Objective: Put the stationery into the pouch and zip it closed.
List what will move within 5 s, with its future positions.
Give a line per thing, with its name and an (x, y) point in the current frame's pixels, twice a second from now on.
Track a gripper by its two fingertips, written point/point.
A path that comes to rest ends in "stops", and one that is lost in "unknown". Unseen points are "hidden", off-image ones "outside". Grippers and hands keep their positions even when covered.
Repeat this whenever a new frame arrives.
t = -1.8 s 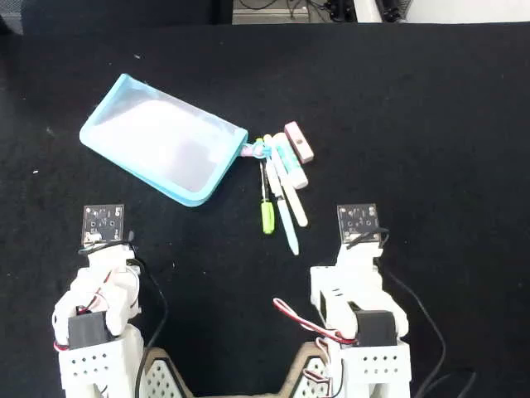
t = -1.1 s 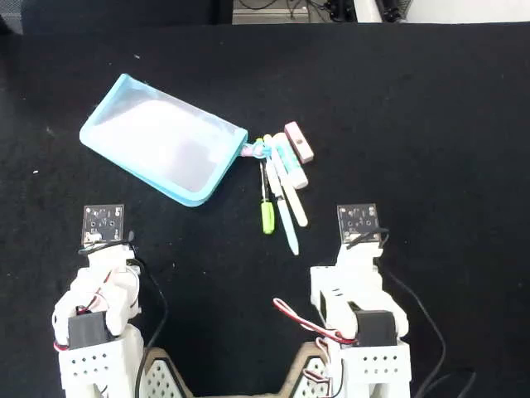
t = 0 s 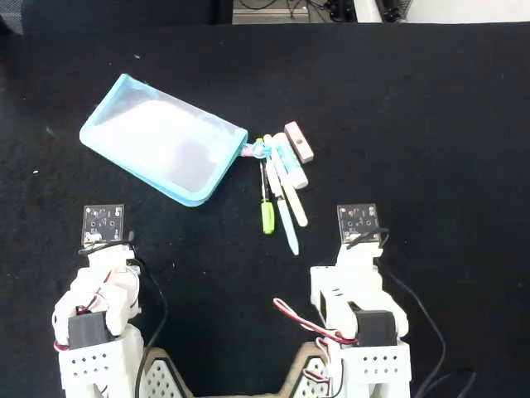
left gripper: (121, 239)/(114, 239) (121, 238)/(114, 238) (121, 237)/(114, 237) (107, 211)/(101, 213) (104, 190)/(98, 195) (119, 196)/(114, 201) (137, 211)/(131, 214) (151, 220)/(144, 222) (153, 210)/(147, 212) (152, 210)/(145, 212) (142, 204)/(136, 207)

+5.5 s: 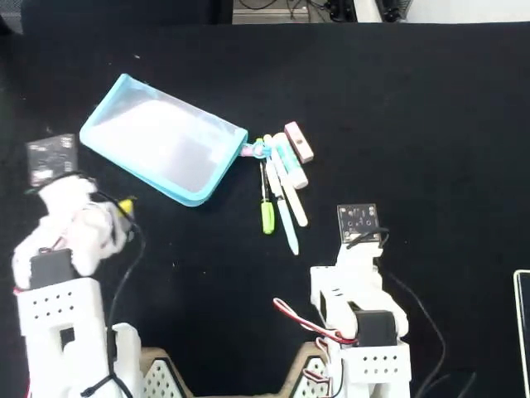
translucent blue-edged zip pouch: (163, 140) (163, 140) (163, 140) (163, 140) (163, 140) (160, 141) (149, 147) (147, 148) (143, 146) (138, 144) (133, 141)
left gripper: (132, 199)/(126, 201) (140, 182)/(134, 185) (165, 167)/(157, 167) (191, 149)/(184, 149) (212, 136)/(204, 135) (195, 159)/(187, 159) (155, 182)/(148, 183) (185, 181)/(178, 179) (194, 180)/(188, 177) stops
right gripper: (343, 242)/(349, 242) (343, 242)/(349, 242) (343, 242)/(349, 242) (331, 236)/(338, 235) (322, 231)/(328, 230) (313, 235)/(319, 233) stops

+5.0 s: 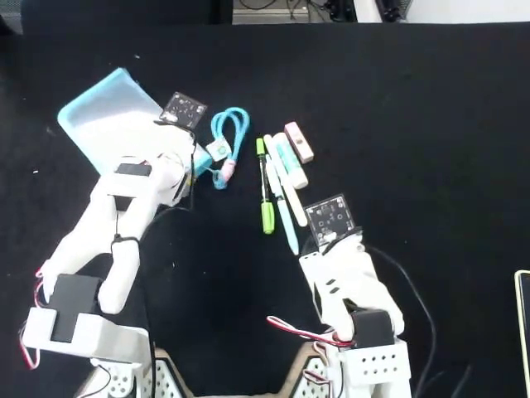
translucent blue-edged zip pouch: (133, 141) (130, 140) (130, 140) (130, 140) (128, 147) (126, 159) (129, 183) (133, 215) (127, 235) (121, 255) (118, 263)
left gripper: (193, 181)/(186, 177) (182, 185)/(175, 181) (181, 138)/(175, 138) (179, 98)/(172, 100) (157, 94)/(151, 96) (126, 96)/(119, 98) (109, 110)/(102, 111) (120, 137)/(112, 138) (140, 156)/(132, 157) (159, 176)/(152, 176) (192, 200)/(184, 201)

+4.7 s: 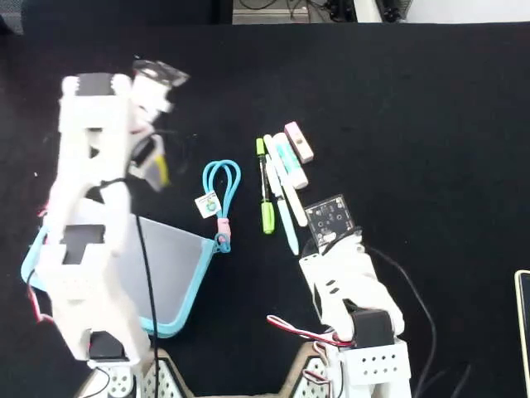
translucent blue-edged zip pouch: (118, 263) (118, 263) (118, 263) (118, 263) (111, 262) (101, 261) (80, 256) (62, 262) (82, 263) (103, 265) (157, 259)
left gripper: (167, 183)/(160, 184) (208, 211)/(200, 212) (220, 236)/(213, 234) (237, 252)/(219, 247) (225, 243)/(210, 239) (209, 229)/(196, 226) (171, 200)/(161, 199) (139, 188)/(130, 188) (161, 198)/(153, 198) (184, 209)/(176, 207) (212, 200)/(205, 199)
right gripper: (311, 238)/(317, 235) (311, 238)/(317, 235) (311, 240)/(317, 237) (311, 240)/(317, 237) (311, 240)/(317, 237) (311, 240)/(317, 237) (311, 240)/(317, 237) (305, 240)/(313, 236) (275, 240)/(290, 233) (245, 240)/(267, 230) (241, 226)/(282, 200)

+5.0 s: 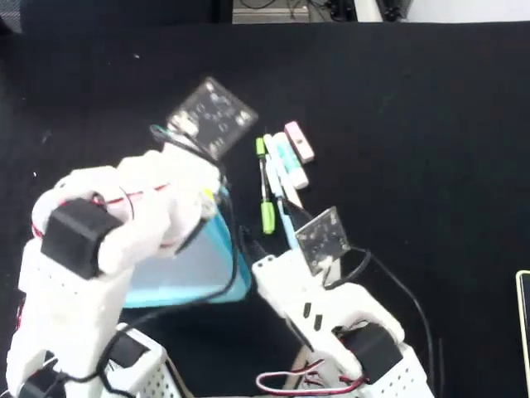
translucent blue-edged zip pouch: (157, 259) (142, 270) (132, 275) (135, 275) (137, 275) (143, 277) (152, 280) (160, 283) stops
left gripper: (212, 200)/(205, 199) (218, 239)/(211, 236) (218, 250)/(211, 246) (221, 256)/(214, 252) (224, 263)/(217, 259) (218, 260)/(210, 256) (207, 252)/(197, 247) (195, 244)/(184, 238) (184, 236)/(173, 232) stops
right gripper: (241, 226)/(282, 200) (243, 269)/(277, 218) (220, 274)/(252, 221) (219, 275)/(250, 224) (218, 277)/(249, 227) (224, 276)/(253, 230) (235, 273)/(261, 234) (245, 271)/(268, 237) (246, 290)/(275, 248) (246, 294)/(278, 247) (248, 292)/(281, 243)

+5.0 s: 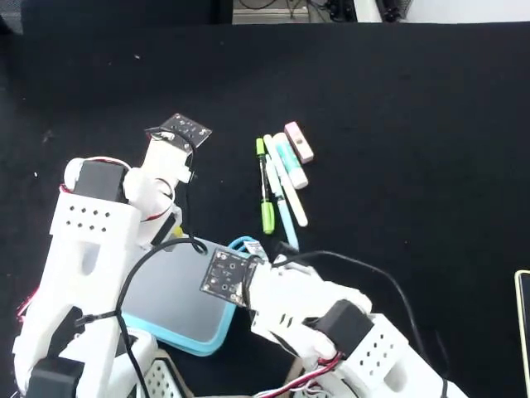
translucent blue-edged zip pouch: (161, 284) (161, 284) (161, 284) (163, 275) (167, 265) (184, 263) (207, 270) (191, 292) (184, 294) (184, 289) (184, 285)
left gripper: (181, 235)/(171, 231) (178, 236)/(167, 232) (178, 240)/(167, 236) (179, 239)/(163, 232) (171, 225)/(143, 217) (140, 202)/(97, 199) (98, 193)/(56, 195) (93, 201)/(49, 203) (97, 226)/(51, 226) (110, 234)/(66, 230) (122, 242)/(82, 234)
right gripper: (248, 292)/(281, 243) (242, 293)/(273, 248) (239, 274)/(251, 257) (237, 244)/(243, 234) (222, 218)/(227, 207) (197, 204)/(202, 193) (186, 209)/(191, 199) (174, 256)/(178, 246) (158, 251)/(163, 241) (159, 247)/(164, 238) (160, 244)/(164, 235)

